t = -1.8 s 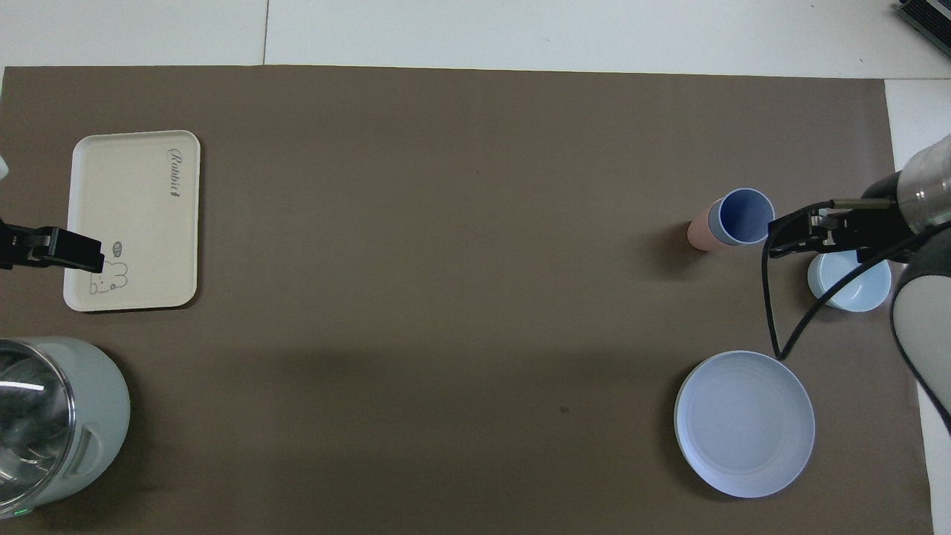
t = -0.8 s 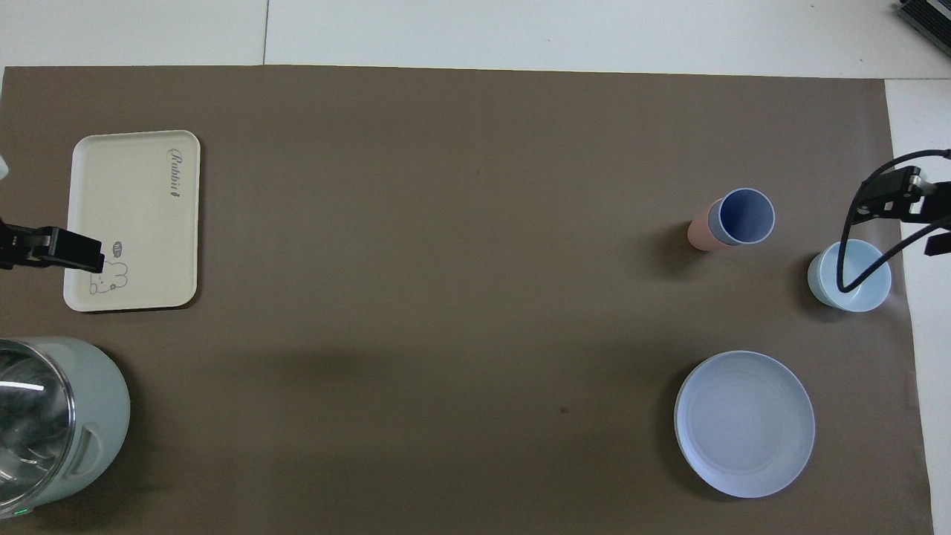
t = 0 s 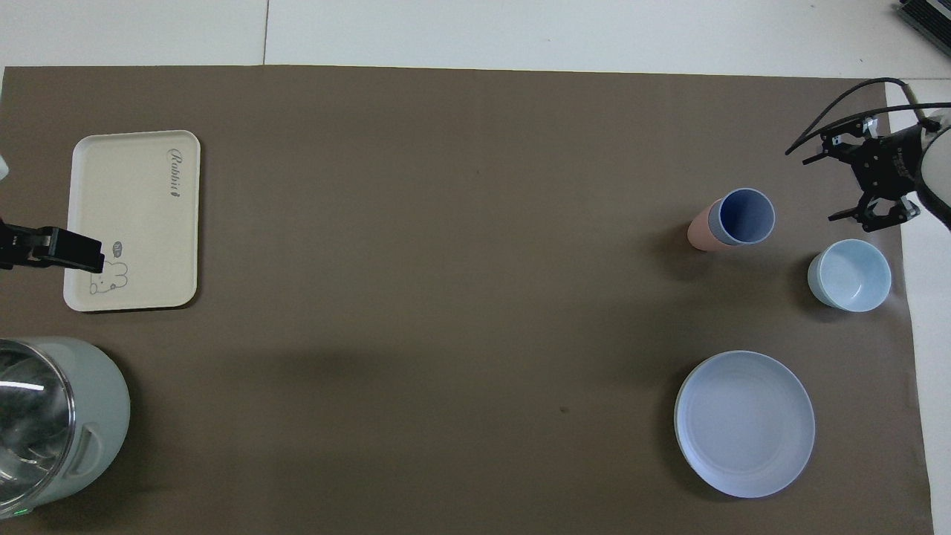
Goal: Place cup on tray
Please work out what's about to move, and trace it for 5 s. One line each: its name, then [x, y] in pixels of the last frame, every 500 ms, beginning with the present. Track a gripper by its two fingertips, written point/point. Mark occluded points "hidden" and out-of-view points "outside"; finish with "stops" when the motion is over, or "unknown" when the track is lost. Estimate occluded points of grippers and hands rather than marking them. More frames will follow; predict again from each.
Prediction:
blue cup: [736, 220] [736, 220] [735, 221] [726, 220] [682, 217] [585, 212] [484, 220] [438, 231] [431, 231] stops
pink cup: [721, 224] [721, 224] [720, 225] [712, 224] [673, 221] [581, 215] [485, 222] [444, 233] [439, 234] [440, 233] [445, 229]
robot's left gripper: [94, 265]/[9, 263] [94, 265]/[9, 263] [94, 265]/[9, 263] [94, 265]/[9, 263] [94, 265]/[9, 263] [94, 265]/[9, 263] [137, 250]/[59, 252] [345, 216]/[285, 243] [409, 239]/[367, 263] [416, 217]/[384, 239] [408, 225]/[404, 228]
robot's right gripper: [831, 213]/[807, 162] [760, 216]/[748, 169] [731, 244]/[718, 199] [718, 253]/[704, 207] [682, 249]/[672, 208] [582, 241]/[572, 197] [486, 248]/[480, 201] [452, 262]/[445, 214] [452, 258]/[446, 209] [453, 257]/[447, 209] [460, 253]/[454, 205]

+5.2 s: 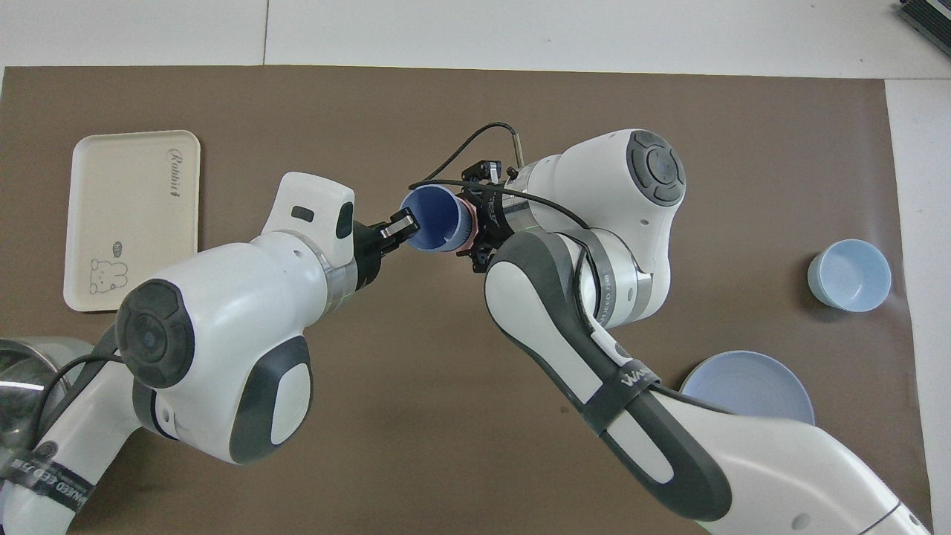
blue cup: [435, 220] [368, 225] [168, 200] [61, 203] [113, 219] [127, 220] stops
pink cup: [449, 226] [451, 225] [522, 193] [634, 190] [697, 209] [704, 222] stops
robot's left gripper: [409, 225]/[406, 227] [331, 234]/[327, 237] [97, 204]/[94, 206] [13, 202]/[10, 203] [80, 220]/[77, 220] [92, 210]/[65, 216] [60, 191]/outside [118, 245]/[43, 241] [121, 264]/[36, 254] [116, 248]/[30, 240] [122, 247]/[38, 239]
robot's right gripper: [462, 250]/[456, 201] [464, 250]/[459, 202] [520, 219]/[523, 172] [633, 218]/[638, 175] [688, 241]/[690, 200] [694, 250]/[696, 204] [717, 247]/[720, 195] [795, 239]/[765, 194] [791, 254]/[728, 235] [849, 248]/[771, 236] [860, 252]/[780, 243]

